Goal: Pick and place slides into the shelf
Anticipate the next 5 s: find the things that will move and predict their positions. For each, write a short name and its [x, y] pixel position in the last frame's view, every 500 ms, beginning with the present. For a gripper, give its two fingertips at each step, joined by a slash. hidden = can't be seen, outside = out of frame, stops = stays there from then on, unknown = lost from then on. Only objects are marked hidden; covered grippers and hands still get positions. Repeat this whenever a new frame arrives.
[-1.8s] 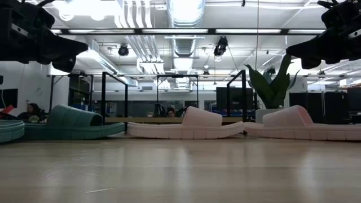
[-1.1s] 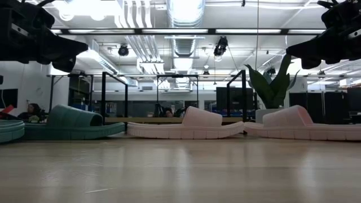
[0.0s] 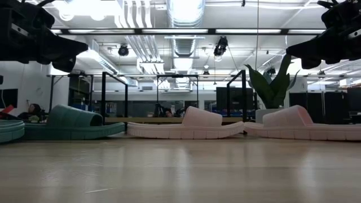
robot's left gripper: [85, 51]/[85, 51] [86, 51]/[86, 51] [83, 10]/[83, 10] [83, 8]/[83, 8] [88, 13]/[84, 8] [90, 15]/[85, 10] stops
robot's right gripper: [287, 51]/[287, 51] [287, 51]/[287, 51] [286, 40]/[286, 40] [288, 17]/[286, 18] [276, 18]/[270, 20] [275, 39]/[268, 42] [298, 70]/[287, 71] [304, 101]/[291, 95] [297, 116]/[286, 106] [290, 114]/[282, 102] [288, 111]/[284, 105]

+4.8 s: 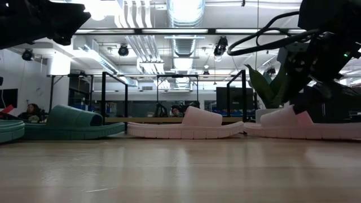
pink slide sandal: [305, 126] [303, 123] [294, 108] [251, 47] [220, 29] [201, 51] [202, 80] [209, 89] [214, 95] [218, 98] [222, 102]
robot's right gripper: [290, 114]/[282, 103] [286, 108]/[286, 108] [272, 92]/[272, 92] [236, 30]/[236, 30] [209, 7]/[209, 7] [201, 41]/[201, 41] [200, 69]/[200, 69] [207, 75]/[207, 75] [211, 82]/[211, 82] [215, 84]/[215, 84] [218, 89]/[218, 89]

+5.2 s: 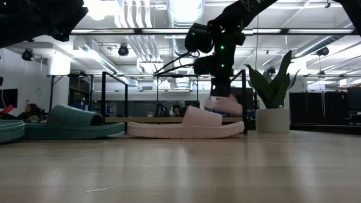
robot's right gripper: [219, 91]/[219, 91] [216, 93]/[216, 92] [218, 93]/[218, 93] [219, 97]/[219, 97] [216, 99]/[216, 99] [212, 110]/[212, 109] [212, 103]/[212, 102] [213, 106]/[213, 102] [212, 106]/[212, 100] [210, 100]/[211, 95] [203, 94]/[204, 89]

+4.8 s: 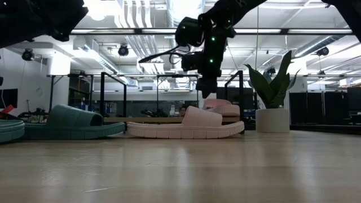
robot's left gripper: [89, 12]/[85, 8] [89, 12]/[85, 8] [89, 12]/[85, 8] [89, 12]/[85, 8] [89, 13]/[85, 8] [98, 25]/[96, 29] [128, 46]/[124, 55] [169, 61]/[166, 73] [185, 88]/[182, 101] [191, 99]/[187, 112] [198, 99]/[192, 113]
robot's right gripper: [204, 97]/[205, 92] [203, 86]/[204, 82] [202, 75]/[201, 71] [209, 67]/[207, 64] [184, 56]/[181, 55] [207, 13]/[207, 14] [212, 11]/[212, 13] stops

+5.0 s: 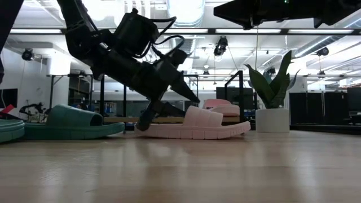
pink slide sandal: [221, 109] [221, 109] [221, 109] [220, 109] [217, 109] [214, 109] stops
pink slide sandal: [193, 126] [195, 126] [199, 122] [193, 115] [186, 107] [182, 101] [176, 96] [168, 88] [164, 80] [162, 77] [160, 76]
robot's left gripper: [198, 99]/[192, 113] [202, 97]/[199, 107] [202, 100]/[201, 101] [197, 94]/[197, 94] [187, 82]/[187, 82] [186, 78]/[186, 78] [181, 70]/[181, 70] [167, 52]/[167, 52] [169, 56]/[169, 56] [167, 52]/[167, 52] [165, 52]/[165, 52]
robot's right gripper: [213, 12]/[213, 13] [213, 12]/[213, 13] [213, 12]/[213, 13] [213, 12]/[213, 13] [213, 12]/[213, 13] [213, 12]/[213, 13] [213, 22]/[214, 22] [212, 30]/[210, 27] [210, 44]/[205, 40] [205, 49]/[198, 45] [201, 67]/[195, 60]

